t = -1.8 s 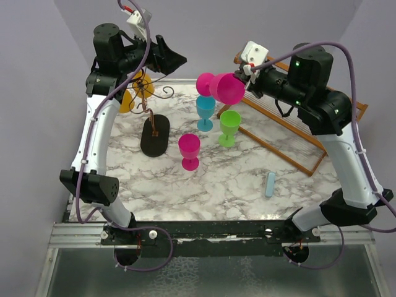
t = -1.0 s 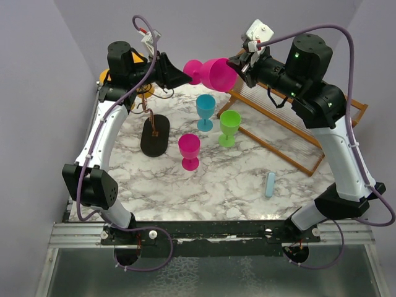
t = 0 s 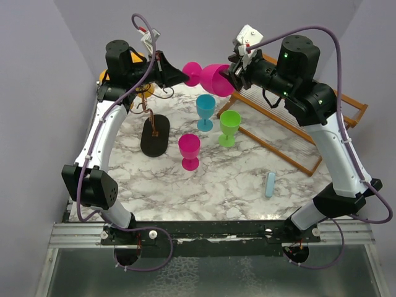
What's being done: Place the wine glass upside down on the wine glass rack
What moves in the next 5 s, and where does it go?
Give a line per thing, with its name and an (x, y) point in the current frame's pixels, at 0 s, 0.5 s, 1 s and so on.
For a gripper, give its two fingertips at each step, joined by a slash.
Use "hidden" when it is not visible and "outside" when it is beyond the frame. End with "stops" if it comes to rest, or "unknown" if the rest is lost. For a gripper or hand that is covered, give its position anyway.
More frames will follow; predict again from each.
pink wine glass: (210, 78) (187, 55) (160, 36) (159, 44) (167, 65) (168, 75) (167, 81) (166, 86) (167, 90) (168, 93) (171, 93)
robot's left gripper: (188, 76)/(188, 76) (153, 47)/(154, 48) (126, 31)/(126, 31) (132, 30)/(133, 30) (151, 49)/(151, 49) (154, 56)/(154, 56) (153, 60)/(154, 61) (152, 64)/(152, 64) (154, 70)/(154, 70) (156, 74)/(156, 74) (158, 72)/(159, 72)
robot's right gripper: (219, 71)/(227, 58) (221, 74)/(239, 51) (218, 92)/(232, 70) (211, 103)/(221, 80) (210, 107)/(220, 84) (213, 107)/(223, 84) (218, 106)/(228, 82) (226, 104)/(237, 80) (228, 105)/(239, 81) (230, 104)/(242, 80) (232, 104)/(244, 80)

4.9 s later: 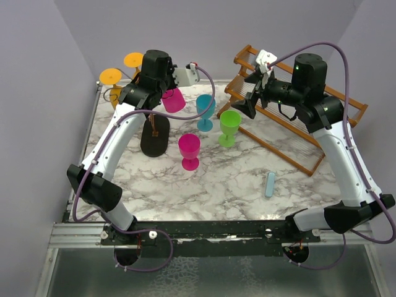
pink wine glass: (170, 93) (173, 92) (175, 89) (176, 87) (175, 87) (174, 87) (174, 88) (171, 89) (165, 88) stops
robot's left gripper: (158, 72)/(158, 73) (162, 71)/(162, 72) (164, 68)/(164, 68) (164, 65)/(164, 66) (162, 66)/(163, 66) (163, 67)/(163, 68) (161, 68)/(161, 69) (160, 70)/(161, 73) (157, 69)/(159, 75) (155, 74)/(158, 81) (150, 65)/(169, 88)
robot's right gripper: (232, 104)/(244, 80) (232, 103)/(245, 80) (233, 104)/(246, 80) (235, 104)/(248, 80) (236, 103)/(249, 80) (237, 103)/(250, 80) (237, 103)/(250, 80) (237, 103)/(250, 80) (237, 104)/(250, 81) (239, 105)/(253, 82) (240, 105)/(254, 86)

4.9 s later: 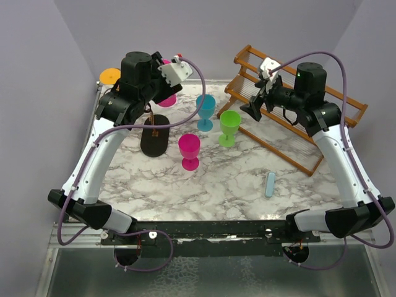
green wine glass: (230, 127) (230, 127) (230, 127) (230, 127) (230, 127) (230, 127) (229, 127) (227, 121) (223, 107) (221, 89) (221, 83)
robot's left gripper: (153, 67)/(165, 85) (150, 63)/(171, 84) (150, 57)/(172, 77) (150, 58)/(173, 78) (150, 59)/(173, 79) (151, 59)/(173, 79) (151, 59)/(173, 80) (150, 64)/(172, 84) (153, 63)/(175, 83) (163, 62)/(186, 74) (173, 76)/(186, 76)
robot's right gripper: (241, 106)/(255, 85) (234, 108)/(245, 96) (231, 114)/(237, 108) (232, 116)/(236, 112) (232, 114)/(235, 111) (234, 113)/(238, 109) (233, 116)/(235, 114) (230, 111)/(230, 110) (229, 93)/(229, 92) (233, 73)/(234, 71) (236, 69)/(237, 68)

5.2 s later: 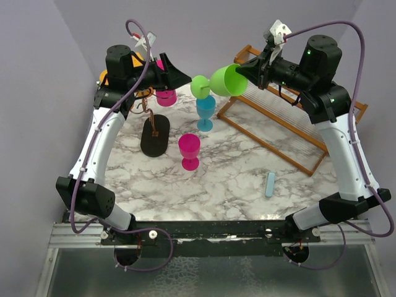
green wine glass: (222, 82) (221, 82) (221, 82) (218, 84) (210, 88) (187, 99) (159, 117) (132, 131) (119, 128) (122, 121) (127, 118)
robot's left gripper: (180, 79)/(190, 78) (188, 83)/(193, 82) (195, 86)/(197, 85) (195, 86)/(195, 86) (184, 80)/(184, 80) (163, 81)/(163, 81) (137, 92)/(137, 92) (116, 105)/(116, 106) (105, 103)/(105, 104) (114, 94)/(114, 94) (122, 93)/(122, 94)
robot's right gripper: (236, 68)/(237, 67) (235, 69)/(236, 68) (235, 69)/(236, 68) (233, 72)/(238, 65) (236, 75)/(250, 55) (242, 77)/(258, 55) (240, 83)/(255, 63) (246, 85)/(263, 63) (246, 86)/(263, 64) stops

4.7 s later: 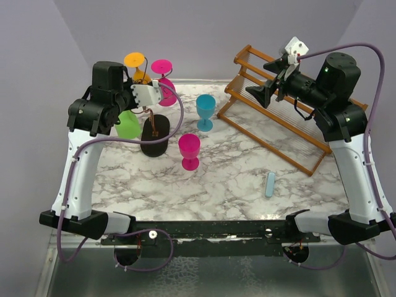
green wine glass: (126, 118) (128, 118) (125, 117) (121, 114) (118, 114) (116, 116) (115, 117) (116, 119) (119, 120) (122, 120) (123, 116)
robot's left gripper: (118, 92)/(118, 93) (123, 93)/(123, 94) (119, 91)/(119, 92) (116, 90)/(116, 91) (114, 90)/(114, 91) (111, 94)/(111, 94) (110, 96)/(110, 97) (110, 97)/(110, 98) (114, 99)/(114, 99) (116, 99)/(117, 101) (117, 102)/(118, 106)
robot's right gripper: (247, 87)/(263, 66) (247, 87)/(264, 66) (247, 89)/(263, 68) (247, 90)/(263, 68) (248, 91)/(264, 70) (248, 91)/(264, 70) (248, 92)/(264, 71) (249, 93)/(265, 71) stops

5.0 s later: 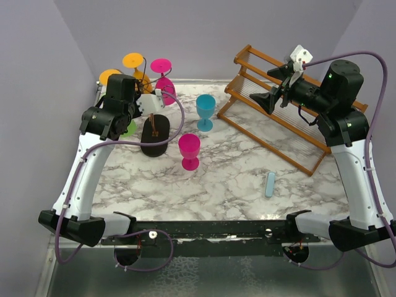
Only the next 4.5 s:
pink wine glass: (189, 150) (189, 150) (189, 150) (189, 150) (189, 150) (192, 152) (196, 148) (208, 130) (216, 106) (219, 91)
robot's left gripper: (117, 102)/(118, 106) (114, 88)/(123, 103) (108, 56)/(135, 76) (112, 49)/(140, 65) (110, 47)/(139, 62) (108, 45)/(137, 61) (108, 45)/(138, 61) (118, 49)/(145, 65) (142, 49)/(168, 63) (172, 64)/(192, 72)
robot's right gripper: (251, 94)/(267, 72) (250, 96)/(266, 74) (240, 101)/(250, 82) (201, 131)/(207, 117) (192, 142)/(198, 129) (193, 141)/(194, 138) (195, 136)/(195, 135) (213, 117)/(213, 116) (223, 93)/(224, 91) (232, 72)/(233, 71)

